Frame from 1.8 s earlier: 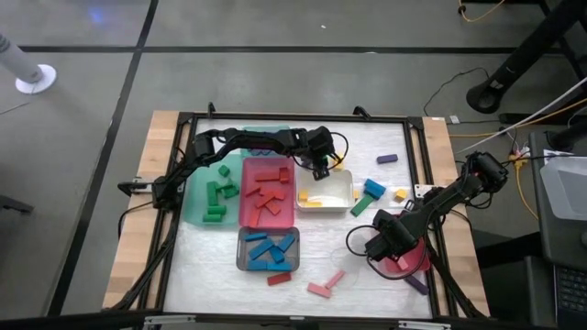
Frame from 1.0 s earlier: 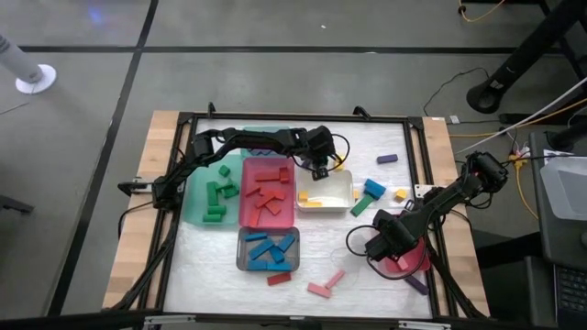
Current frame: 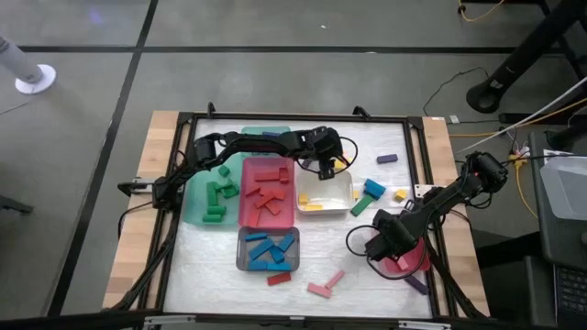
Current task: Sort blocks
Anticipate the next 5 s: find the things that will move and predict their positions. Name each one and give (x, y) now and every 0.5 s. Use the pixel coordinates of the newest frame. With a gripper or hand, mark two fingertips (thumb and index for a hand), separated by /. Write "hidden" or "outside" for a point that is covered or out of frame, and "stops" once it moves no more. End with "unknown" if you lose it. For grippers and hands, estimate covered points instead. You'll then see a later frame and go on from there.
robot's left gripper: (333, 149)/(335, 159) (325, 148)/(327, 157) (327, 152)/(327, 161) (327, 151)/(327, 160) (327, 150)/(328, 159) (327, 152)/(328, 161) (321, 157)/(323, 165) (323, 155)/(325, 164) (324, 158)/(328, 166) stops

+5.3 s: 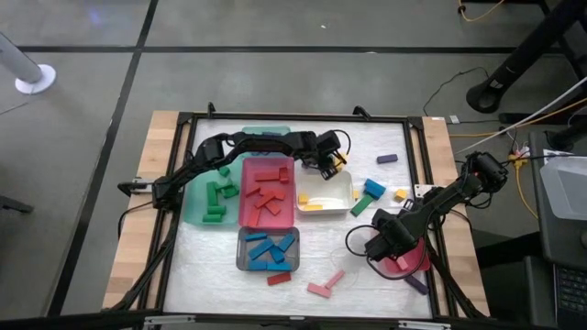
green cube: hidden hidden (293, 148) hidden hidden hidden (199, 197) stops
yellow rectangular block: (338, 163) (338, 163) (338, 163) (338, 163) (338, 163) (338, 163) (338, 163) hidden hidden hidden (321, 188)
robot's left gripper: (325, 156)/(329, 161) (327, 152)/(330, 157) (294, 146)/(296, 153) (226, 164)/(231, 169) (199, 186)/(205, 192) (201, 190)/(208, 197) (214, 189)/(221, 196) (231, 187)/(237, 194) (252, 178)/(258, 184) (255, 161)/(261, 167) (263, 154)/(268, 161)
robot's right gripper: (399, 234)/(406, 223) (400, 234)/(406, 222) (399, 221)/(405, 209) (371, 186)/(378, 176) (340, 148)/(350, 144) (335, 158)/(345, 157) (334, 168)/(343, 167) (325, 158)/(331, 158) (305, 171)/(310, 169) (316, 196)/(320, 189) (312, 191)/(321, 182)

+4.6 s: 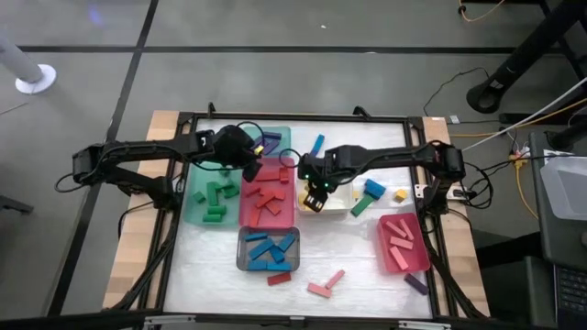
blue rectangular block: (318, 143) (318, 143) (318, 143) (318, 143) (319, 144) (321, 145) hidden hidden (282, 243) (277, 250) (272, 255)
robot's left gripper: (256, 159)/(262, 166) (262, 154)/(267, 161) (262, 155)/(267, 161) (262, 155)/(267, 162) (262, 154)/(267, 162) (259, 153)/(264, 161) (255, 148)/(260, 156) stops
robot's right gripper: (316, 196)/(320, 189) (311, 183)/(322, 176) (311, 138)/(322, 139) (314, 144)/(325, 146) (316, 149)/(324, 151) (316, 149)/(322, 150) (296, 159)/(301, 160) (279, 211)/(283, 209) (284, 249)/(287, 245) (283, 250)/(288, 244) (279, 248)/(287, 240)

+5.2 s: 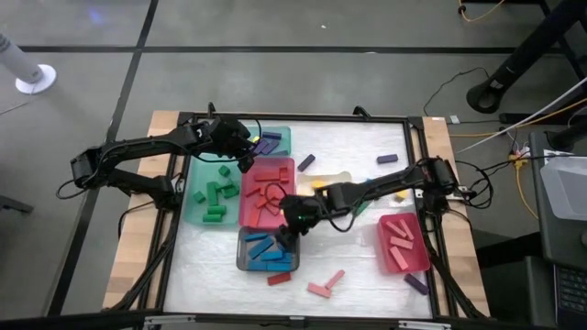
robot's right gripper: (277, 241)/(285, 235) (276, 225)/(282, 219) (289, 196)/(293, 189) (304, 149)/(310, 143) (310, 137)/(315, 129) (309, 142)/(314, 134) (311, 146)/(313, 136) (314, 142)/(315, 132) (312, 151)/(312, 142) (309, 152)/(308, 143) (307, 152)/(306, 143)

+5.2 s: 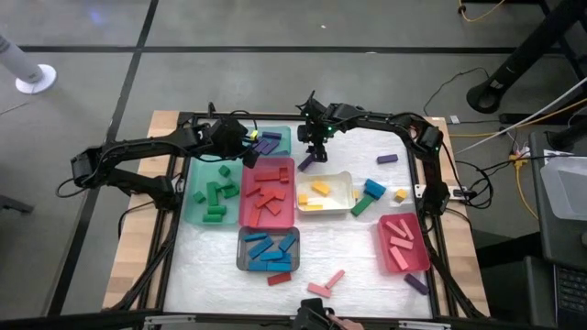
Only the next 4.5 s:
purple rectangular block: (306, 162) (306, 163) (308, 164) (309, 165) (306, 164) (306, 163) (302, 153) (280, 131) (266, 142) (262, 143)
human hand: (331, 328)/(328, 316) (330, 328)/(327, 317) (331, 328)/(331, 320) (333, 328)/(337, 324) outside outside outside (303, 328)/(301, 316) (288, 326)/(287, 313) outside
robot's right gripper: (307, 152)/(306, 143) (305, 156)/(304, 147) (309, 160)/(307, 151) (316, 163)/(315, 154) (311, 166)/(308, 157) (311, 168)/(309, 159) (313, 158)/(312, 153) (282, 130)/(281, 124) (270, 133)/(270, 122) (277, 143)/(282, 130)

